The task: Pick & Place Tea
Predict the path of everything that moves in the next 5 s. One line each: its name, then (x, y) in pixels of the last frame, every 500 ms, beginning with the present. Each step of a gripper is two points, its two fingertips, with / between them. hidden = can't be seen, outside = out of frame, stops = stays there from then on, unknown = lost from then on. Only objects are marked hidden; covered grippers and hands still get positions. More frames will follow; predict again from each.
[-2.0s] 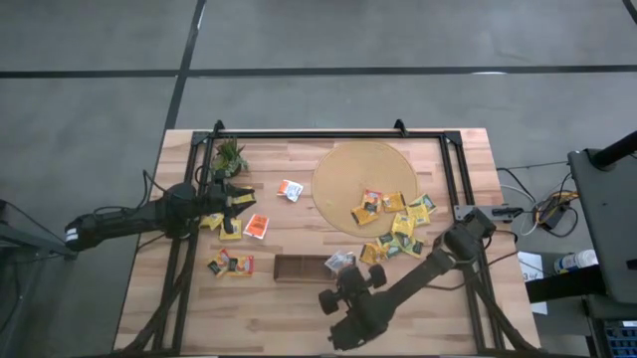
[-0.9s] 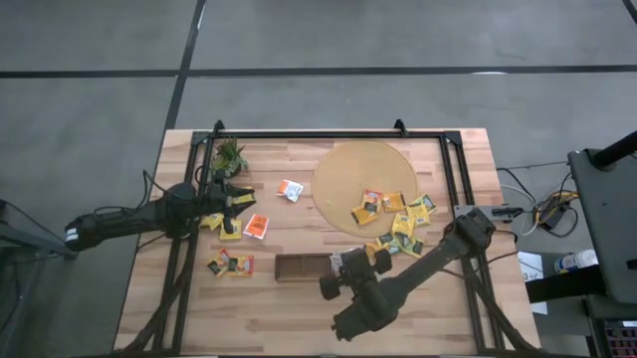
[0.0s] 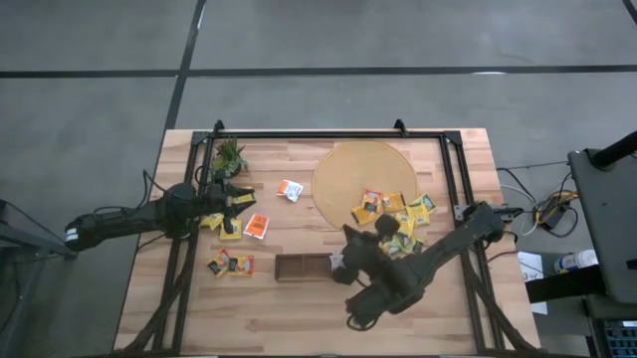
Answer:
robot's right gripper: (346, 223)/(346, 223) (389, 188)/(389, 188) (418, 185)/(418, 185) (416, 182)/(416, 182) (414, 188)/(414, 188) (424, 196)/(424, 196) (425, 195)/(425, 195) (424, 196)/(424, 196) (423, 187)/(423, 187) (425, 176)/(425, 176) (423, 178)/(423, 178)

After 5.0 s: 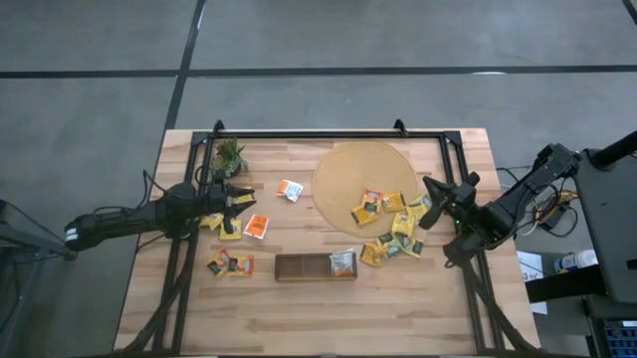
robot's right gripper: (423, 178)/(423, 178) (425, 174)/(425, 174) (432, 156)/(432, 156) (385, 185)/(385, 185) (356, 213)/(356, 213) (392, 199)/(392, 199) (405, 195)/(405, 195) (430, 196)/(430, 196) (413, 199)/(413, 199) (404, 208)/(404, 208) (402, 211)/(402, 211)

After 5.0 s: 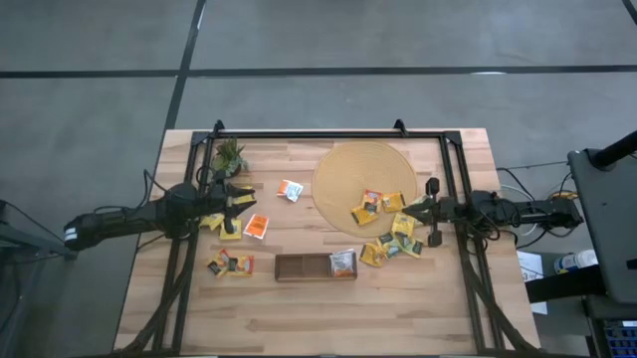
robot's left gripper: (254, 193)/(256, 202) (254, 193)/(256, 202) (254, 192)/(256, 200) (251, 182)/(253, 190) (246, 173)/(247, 180) (258, 187)/(258, 196) (274, 193)/(276, 202) (284, 189)/(287, 197) (288, 190)/(291, 198) stops

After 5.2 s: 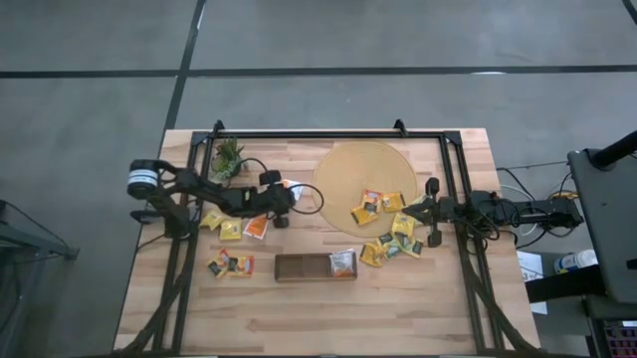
white and orange tea packet: (342, 263) (342, 263) (342, 263) (342, 263) (342, 262) (342, 262) (342, 260) (341, 258) (339, 254) stops
white and orange tea packet: (290, 190) (295, 192) (320, 206) (341, 233) (346, 252) (353, 263) (355, 266) (355, 264) (352, 264) (349, 262) (348, 259)
robot's left gripper: (291, 188)/(293, 196) (294, 195)/(294, 195) (320, 196)/(320, 196) (335, 241)/(335, 241) (340, 255)/(340, 255) (351, 264)/(351, 264) (359, 274)/(359, 274) (353, 270)/(353, 270) (352, 267)/(352, 267) (348, 262)/(348, 263) (348, 261)/(348, 264)

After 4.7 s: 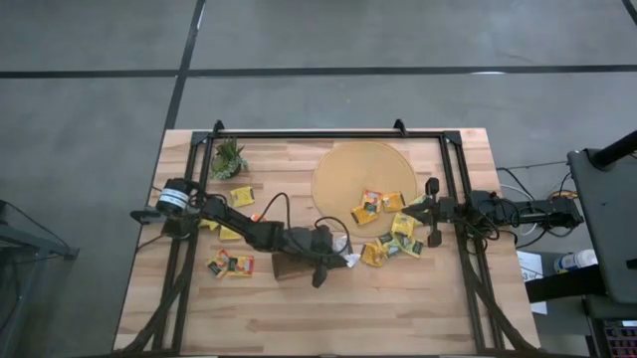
robot's left gripper: (348, 262)/(348, 263) (347, 258)/(348, 264) (333, 260)/(333, 269) (351, 281)/(351, 283) (351, 267)/(351, 267) (352, 266)/(352, 272) (353, 258)/(354, 265) (351, 256)/(352, 263) (350, 255)/(350, 256) stops

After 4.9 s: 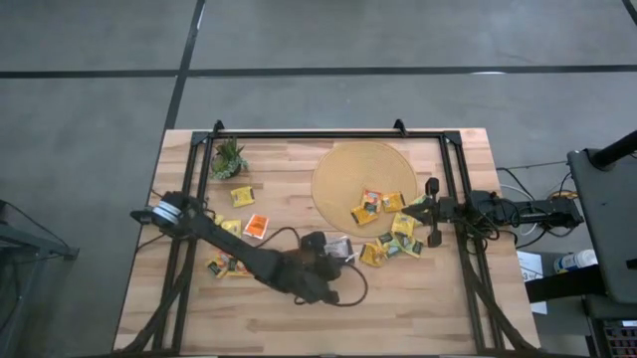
white and orange tea packet: (343, 259) (342, 259) (341, 259) (344, 259) (351, 260) (347, 248) (344, 247) stops
robot's left gripper: (348, 257)/(348, 257) (336, 253)/(336, 253) (340, 251)/(340, 251) (344, 257)/(344, 257) (353, 267)/(353, 267) (348, 255)/(348, 255) (338, 240)/(340, 246) (337, 242)/(340, 252) (323, 255)/(325, 265) (324, 255)/(326, 264) (321, 259)/(322, 269)

